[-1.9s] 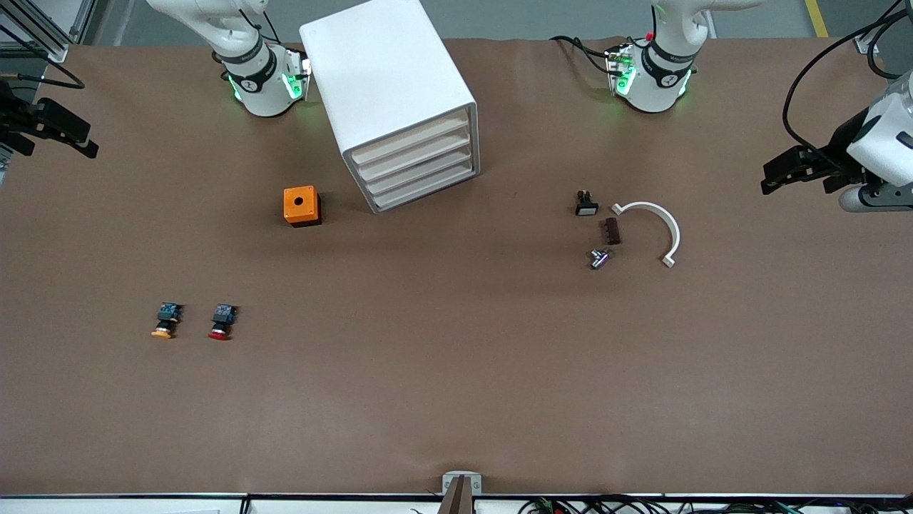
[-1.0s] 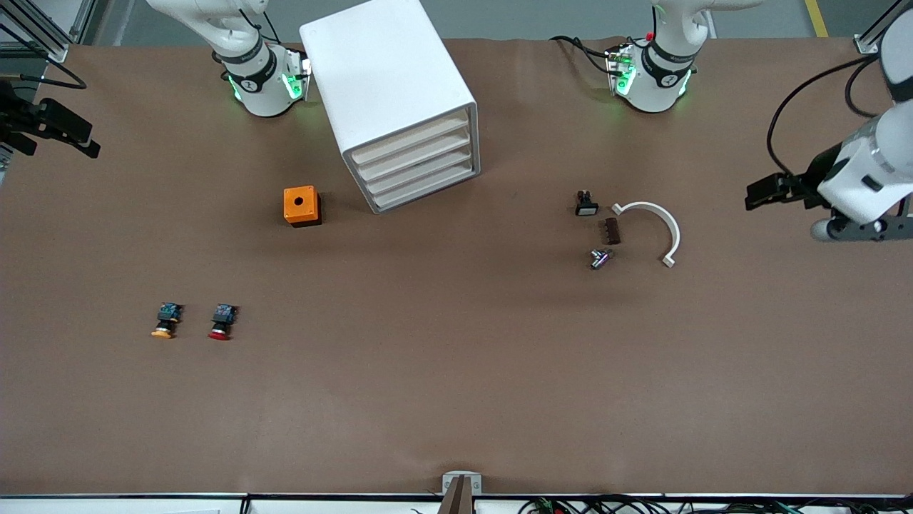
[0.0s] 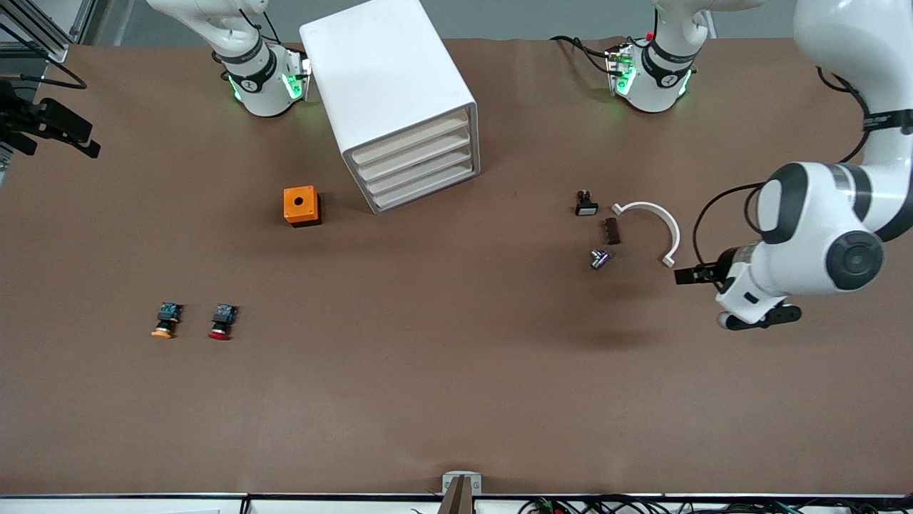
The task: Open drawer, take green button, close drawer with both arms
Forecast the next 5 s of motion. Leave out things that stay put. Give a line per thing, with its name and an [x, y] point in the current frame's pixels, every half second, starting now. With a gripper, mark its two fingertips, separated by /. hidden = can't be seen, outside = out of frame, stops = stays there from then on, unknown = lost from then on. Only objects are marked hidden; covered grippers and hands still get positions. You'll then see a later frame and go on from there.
white drawer: [409, 141] [409, 141] [409, 141] [409, 141] [409, 141] [409, 141] [409, 141] [409, 141] [409, 141] [411, 147] [416, 161]
robot's left gripper: [682, 275]/[724, 268] [611, 272]/[648, 253] [558, 259]/[583, 229] [521, 237]/[532, 201] [493, 214]/[494, 182] [476, 198]/[474, 170] [466, 177]/[464, 160] [456, 159]/[455, 143] [453, 147]/[453, 141] [456, 152]/[456, 149] [463, 173]/[462, 169]

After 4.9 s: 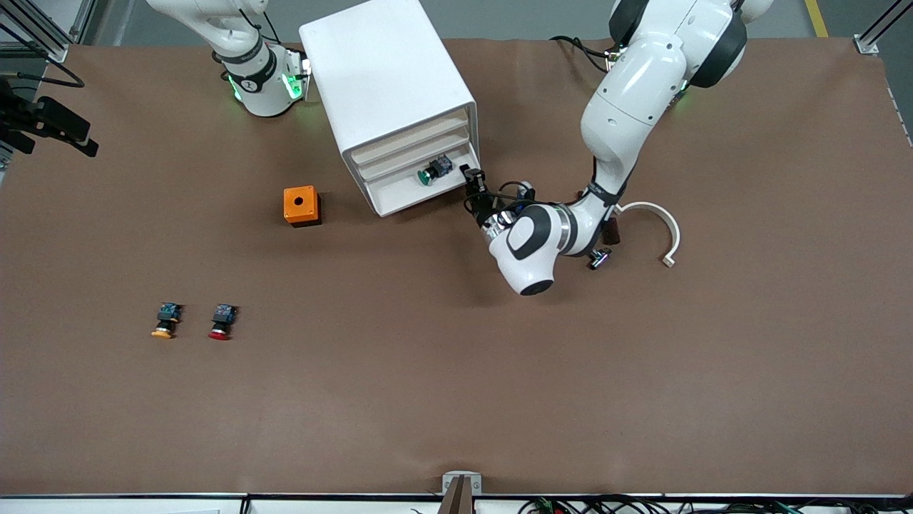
white drawer: [414, 156] [423, 179] [429, 195] stops
green push button: [435, 170] [443, 195] [452, 212] [455, 218] stops
robot's left gripper: [462, 169]/[461, 165] [469, 197]/[468, 193] [477, 215]/[476, 210] [494, 240]/[490, 215] [516, 271]/[521, 235] [529, 298]/[551, 264] [549, 342]/[574, 312] [569, 344]/[604, 323] [557, 344]/[593, 326] stops
robot's right gripper: [35, 148]/[94, 151] [66, 166]/[124, 164] [89, 170]/[143, 171] [174, 158]/[221, 174] [303, 160]/[343, 187] [384, 170]/[416, 200] [425, 178]/[453, 207] [434, 191]/[460, 219] [441, 195]/[465, 223] [445, 200]/[467, 227] [446, 204]/[465, 226]

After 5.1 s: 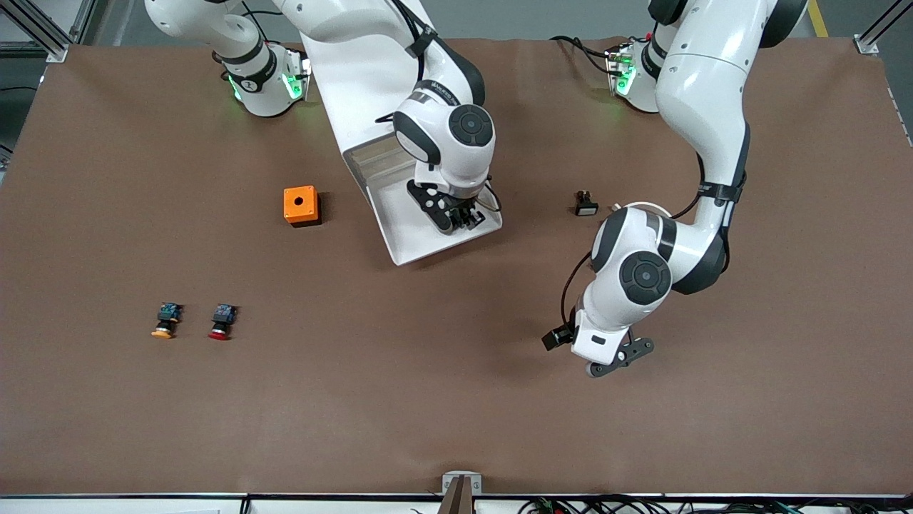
white drawer: [432, 201] [432, 201] [432, 201] [432, 201] [432, 201] [432, 201] [431, 199] [423, 179] [417, 162] [412, 148] [409, 141]
green push button: [455, 218] [453, 220] [414, 249] [333, 291] [292, 311] [275, 316] stops
robot's left gripper: [553, 343]/[589, 326] [553, 343]/[589, 326] [552, 342]/[588, 325] [521, 324]/[555, 306] [490, 305]/[524, 286] [469, 285]/[503, 267] [443, 259]/[477, 243] [428, 240]/[460, 222] [415, 222]/[446, 204] [405, 203]/[436, 186] [401, 197]/[430, 178]
robot's right gripper: [448, 206]/[463, 224] [452, 214]/[463, 227] [405, 243]/[420, 254] [323, 283]/[341, 290] [284, 302]/[302, 306] [263, 311]/[280, 314] [265, 307]/[282, 310] [268, 309]/[284, 311] [263, 310]/[278, 313] [265, 313]/[280, 316] [258, 314]/[285, 320]

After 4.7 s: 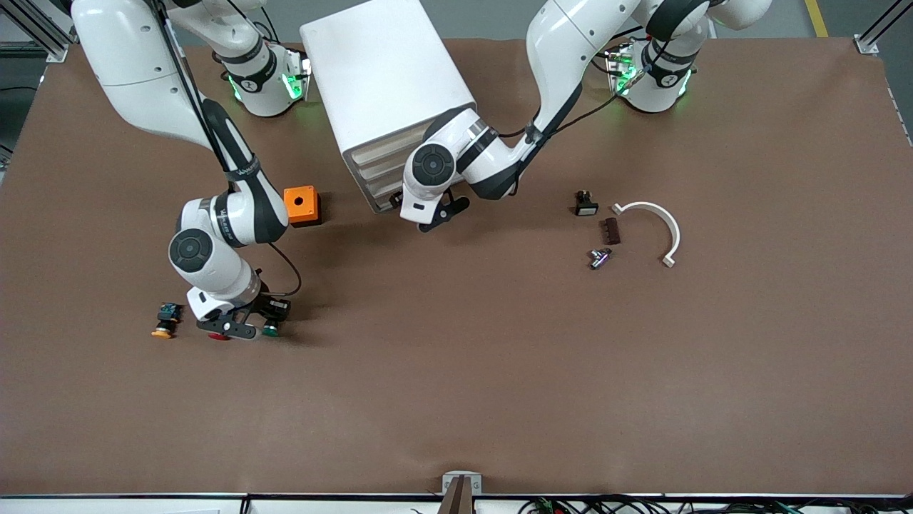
robot's left gripper: [402, 198]/[432, 180] [400, 197]/[429, 177] [406, 213]/[434, 192] [443, 261]/[477, 243] [551, 290]/[588, 279] [661, 288]/[703, 282] [714, 252]/[760, 250] [741, 209]/[793, 207] [769, 177]/[824, 174] [774, 175]/[831, 172] [778, 170]/[835, 167]
robot's right gripper: [264, 313]/[280, 316] [251, 313]/[287, 320] [235, 310]/[273, 316] [194, 298]/[236, 301] [144, 266]/[191, 268] [76, 232]/[128, 235] [53, 209]/[109, 212] [11, 201]/[70, 206] outside/[58, 168] [16, 148]/[75, 152] [27, 139]/[84, 144]

